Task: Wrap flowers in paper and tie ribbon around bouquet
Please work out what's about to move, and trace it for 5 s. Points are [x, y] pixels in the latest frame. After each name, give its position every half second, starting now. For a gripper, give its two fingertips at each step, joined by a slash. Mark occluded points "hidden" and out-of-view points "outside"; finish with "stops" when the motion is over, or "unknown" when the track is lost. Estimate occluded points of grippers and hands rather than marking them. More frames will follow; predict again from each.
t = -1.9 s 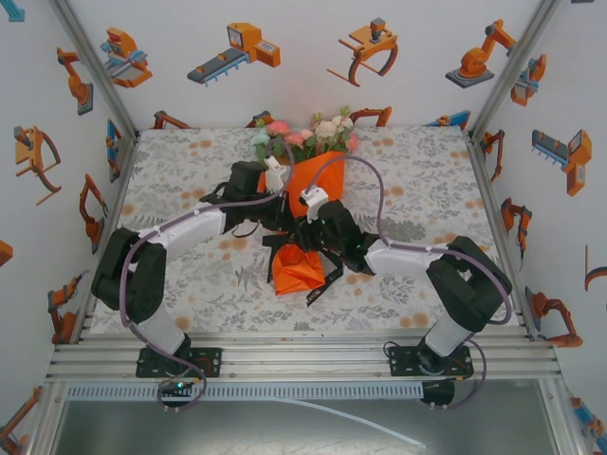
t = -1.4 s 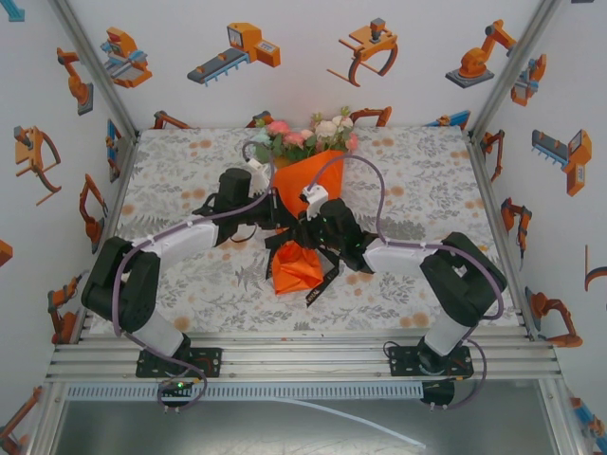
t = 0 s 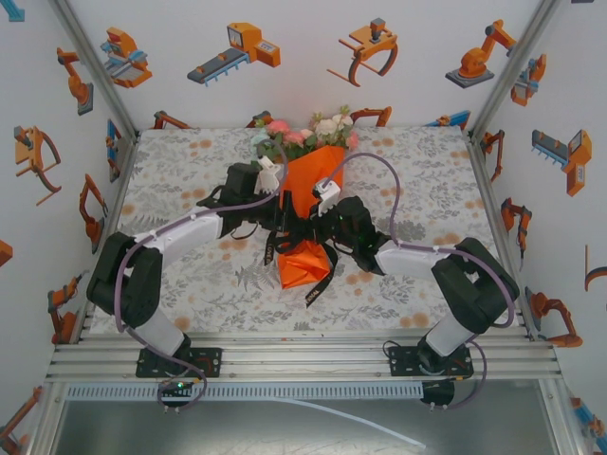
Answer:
robot's left gripper: [291, 210]/[303, 213] [288, 210]/[288, 210] [284, 209]/[284, 209] [284, 210]/[284, 210] [288, 209]/[289, 209] [273, 196]/[284, 198] [279, 200]/[285, 200] [290, 205]/[294, 204] [291, 207]/[297, 206] [295, 209]/[295, 209] [288, 202]/[288, 202]
robot's right gripper: [302, 212]/[302, 212] [298, 217]/[303, 214] [297, 219]/[304, 213] [292, 211]/[297, 208] [290, 206]/[292, 204] [299, 211]/[299, 211] [300, 211]/[300, 211] [300, 212]/[300, 212] [300, 212]/[300, 212] [299, 215]/[303, 212] [302, 220]/[303, 219]

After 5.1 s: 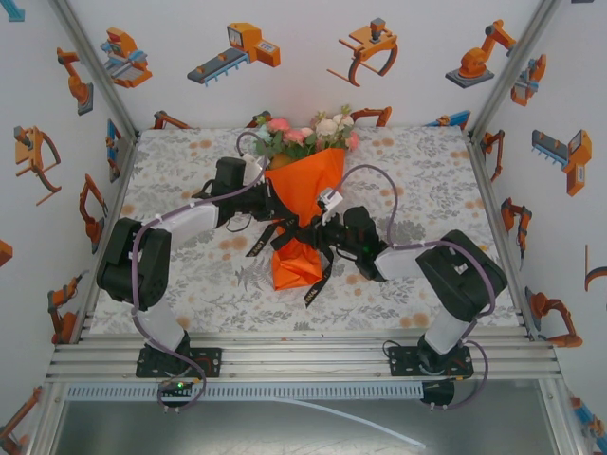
robot's right gripper: [300, 221]/[306, 217] [300, 197]/[305, 197] [298, 203]/[304, 203] [303, 205]/[303, 205] [308, 213]/[308, 213] [304, 211]/[312, 209] [300, 204]/[305, 204] [306, 214]/[306, 214] [303, 222]/[306, 221] [304, 201]/[313, 199] [297, 205]/[305, 204]

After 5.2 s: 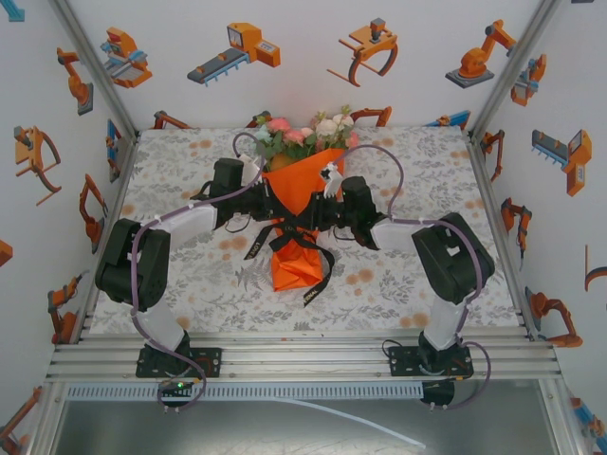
bouquet in orange paper: [302, 192] [302, 192] [301, 192] [301, 192] [301, 192] [299, 192] [298, 192] [299, 192] [304, 193] [316, 194] [334, 195]
black ribbon: [295, 246] [295, 245] [296, 243] [297, 243] [297, 243] [295, 242] [295, 242] [296, 244] [301, 242] [320, 238] [353, 238]
robot's left gripper: [286, 201]/[286, 201] [284, 202]/[284, 202] [273, 200]/[280, 197] [275, 219]/[288, 222] [281, 230]/[289, 234] [261, 223]/[261, 223] [247, 227]/[247, 227] [236, 235]/[236, 235] [238, 236]/[238, 236] [203, 217]/[221, 211] [154, 229]/[189, 217]
robot's right gripper: [296, 208]/[302, 207] [300, 206]/[300, 206] [305, 200]/[305, 200] [306, 198]/[306, 198] [307, 198]/[307, 198] [318, 199]/[318, 199] [339, 206]/[339, 206] [354, 217]/[354, 217] [359, 221]/[359, 221] [379, 198]/[398, 202] [367, 194]/[385, 200]

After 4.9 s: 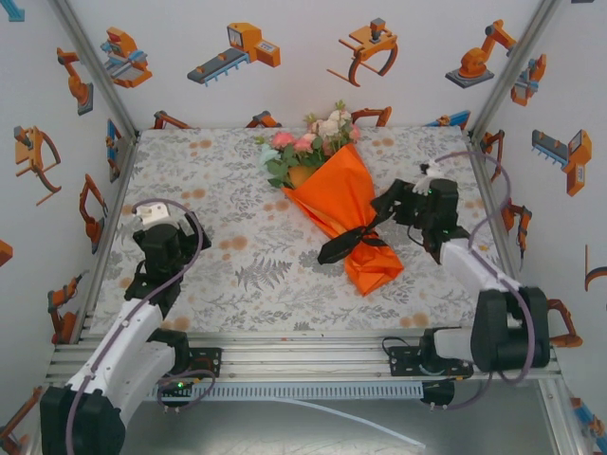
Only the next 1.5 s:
robot's left gripper: [154, 229]/[189, 217] [142, 235]/[177, 221] [159, 227]/[191, 221] [162, 219]/[194, 213]
robot's right gripper: [382, 191]/[400, 197] [432, 185]/[454, 202] [423, 216]/[450, 226] [415, 213]/[447, 219]

